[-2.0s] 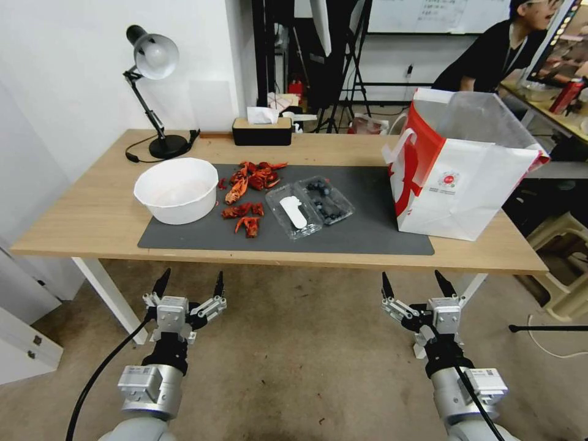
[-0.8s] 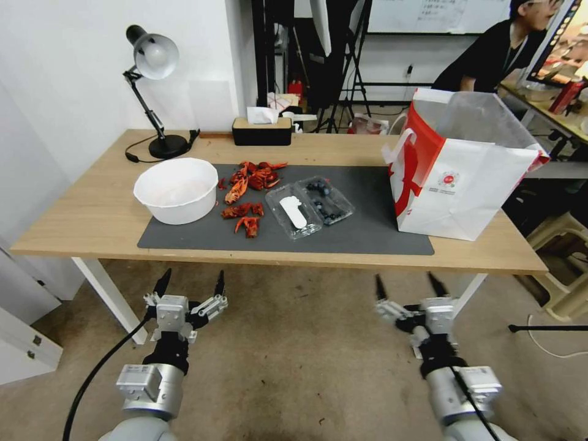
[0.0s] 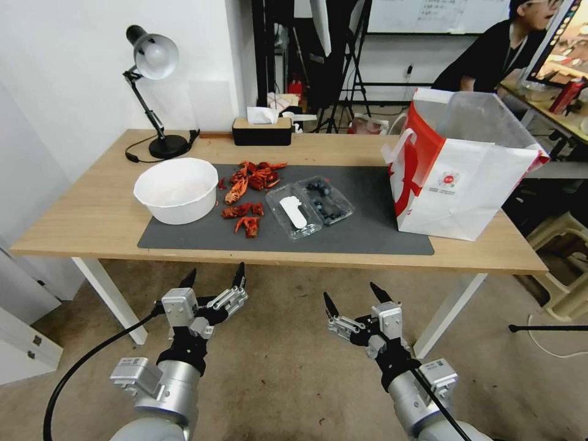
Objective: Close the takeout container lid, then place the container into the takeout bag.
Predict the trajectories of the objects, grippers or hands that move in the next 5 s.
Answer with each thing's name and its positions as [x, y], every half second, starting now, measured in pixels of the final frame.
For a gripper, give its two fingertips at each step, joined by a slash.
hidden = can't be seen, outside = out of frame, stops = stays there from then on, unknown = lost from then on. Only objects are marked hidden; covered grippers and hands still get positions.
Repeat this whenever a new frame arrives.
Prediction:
robot's left gripper: [198, 270]/[243, 264] [199, 274]/[244, 270] [198, 278]/[242, 274] [202, 279]/[245, 275] [200, 280]/[243, 276] [199, 282]/[242, 278] [199, 283]/[241, 279] [198, 284]/[240, 280] [202, 284]/[244, 280] stops
robot's right gripper: [370, 284]/[326, 294] [374, 284]/[330, 294] [374, 263]/[333, 272] [376, 231]/[338, 241] [374, 193]/[339, 203] [374, 187]/[340, 197] [367, 185]/[336, 197] [361, 178]/[331, 193] [362, 176]/[332, 190] [364, 185]/[333, 197] [370, 188]/[339, 199]

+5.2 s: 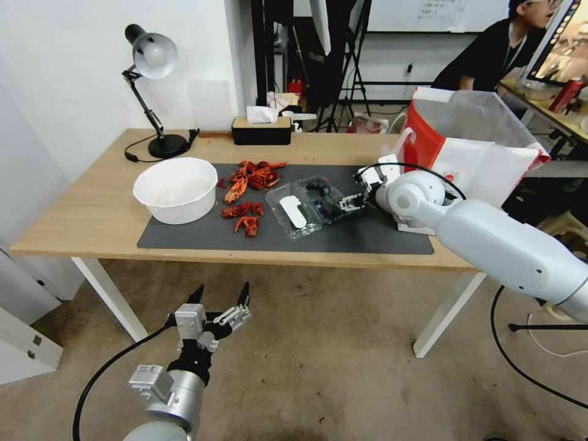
robot's right gripper: [371, 192]/[340, 202] [373, 194]/[341, 203] [372, 198]/[341, 206] [369, 200]/[338, 207] [369, 199]/[337, 206] [372, 201]/[340, 208] [375, 204]/[343, 210] [377, 207]/[344, 213] [380, 212]/[347, 216] [380, 218]/[346, 222] [379, 223]/[344, 226]

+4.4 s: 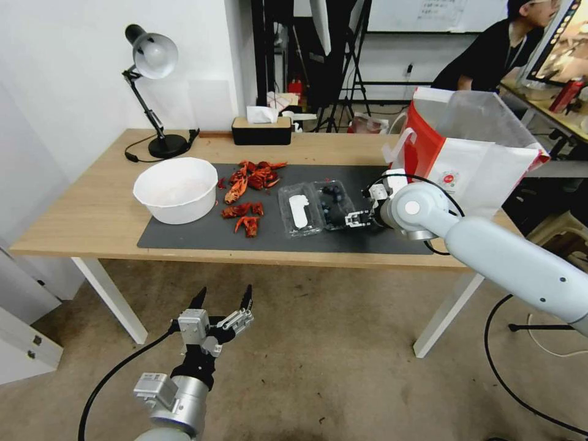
robot's left gripper: [208, 289]/[251, 287] [208, 289]/[251, 287] [208, 289]/[251, 287] [207, 288]/[250, 286] [208, 287]/[250, 285] [209, 288]/[252, 286] [205, 288]/[248, 285] [207, 288]/[249, 286] [207, 288]/[249, 286] [220, 276]/[255, 267] [250, 269]/[270, 245]
robot's right gripper: [381, 217]/[347, 221] [379, 222]/[345, 226] [378, 226]/[343, 229] [381, 214]/[346, 218] [384, 200]/[351, 203] [385, 204]/[356, 211] [402, 216]/[368, 227] [430, 252]/[390, 258] [424, 269]/[384, 273] [425, 278]/[385, 282] [416, 282]/[377, 287]

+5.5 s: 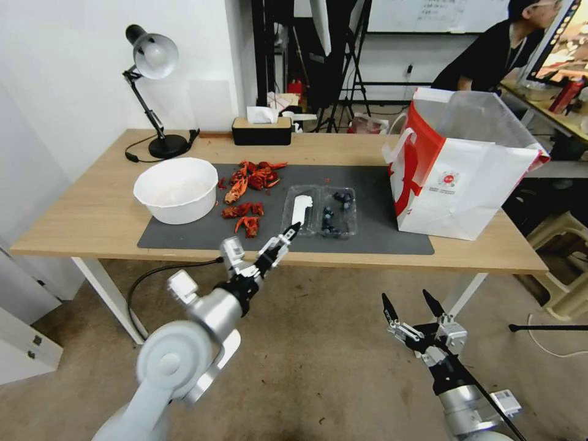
robot's left gripper: [281, 248]/[300, 225] [306, 239]/[328, 216] [309, 242]/[333, 217] [309, 242]/[331, 216] [309, 241]/[331, 215] [310, 242]/[331, 215] [310, 241]/[332, 214] [308, 240]/[329, 213] [304, 239]/[325, 212] [303, 232]/[322, 205] [307, 222]/[324, 196]
robot's right gripper: [423, 291]/[384, 295] [419, 295]/[380, 299] [419, 298]/[380, 302] [419, 299]/[380, 303] [420, 300]/[381, 304] [421, 300]/[382, 305] [422, 302]/[382, 306] [421, 304]/[381, 308] [419, 306]/[379, 310] stops

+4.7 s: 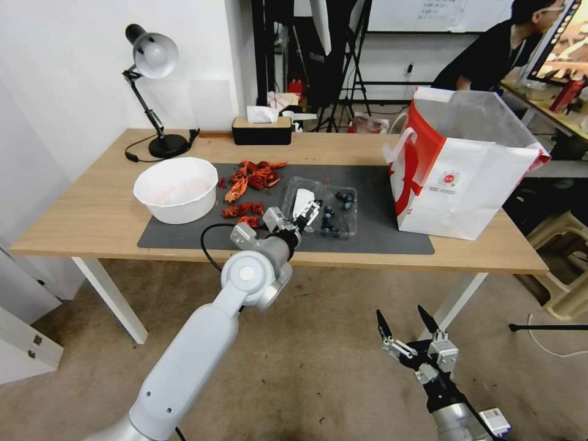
clear plastic clamshell container: [320, 209] [324, 204] [332, 205] [340, 206] [346, 206] stops
robot's left gripper: [305, 229]/[323, 202] [308, 217]/[326, 192] [318, 208]/[337, 186] [333, 204]/[354, 187] [345, 204]/[368, 190] [359, 211]/[376, 201] [351, 219]/[354, 218] [350, 225]/[351, 225] [344, 221]/[344, 221] [352, 222]/[352, 222] [350, 220]/[350, 220]
robot's right gripper: [418, 307]/[378, 312] [417, 307]/[378, 312] [418, 307]/[378, 312] [419, 307]/[379, 312] [421, 306]/[381, 312] [421, 305]/[381, 311] [423, 286]/[384, 292] [439, 225]/[409, 222] [415, 207]/[396, 190] [406, 214]/[384, 195] [382, 214]/[359, 197]

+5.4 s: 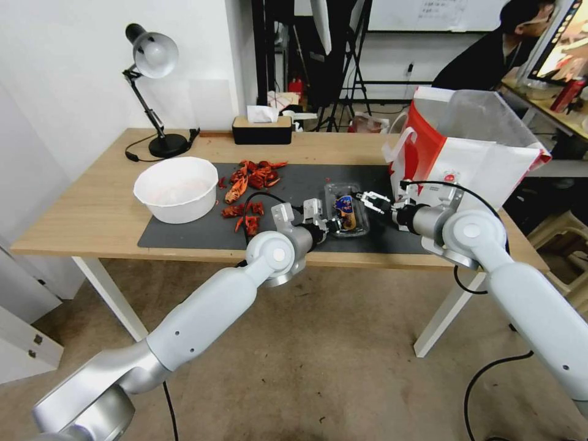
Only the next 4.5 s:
robot's left gripper: [346, 219]/[346, 219] [347, 219]/[347, 219] [346, 219]/[346, 219] [346, 218]/[346, 218] [346, 217]/[346, 217] [346, 215]/[346, 215] [347, 214]/[347, 214] [346, 213]/[346, 213] [341, 210]/[341, 209] [324, 194]/[324, 194]
robot's right gripper: [377, 208]/[353, 194] [378, 210]/[352, 198] [376, 212]/[349, 202] [372, 213]/[346, 204] [362, 213]/[337, 205] [354, 213]/[329, 205] [351, 215]/[332, 208] [345, 214]/[341, 213] [345, 213]/[345, 213] [349, 206]/[349, 206]

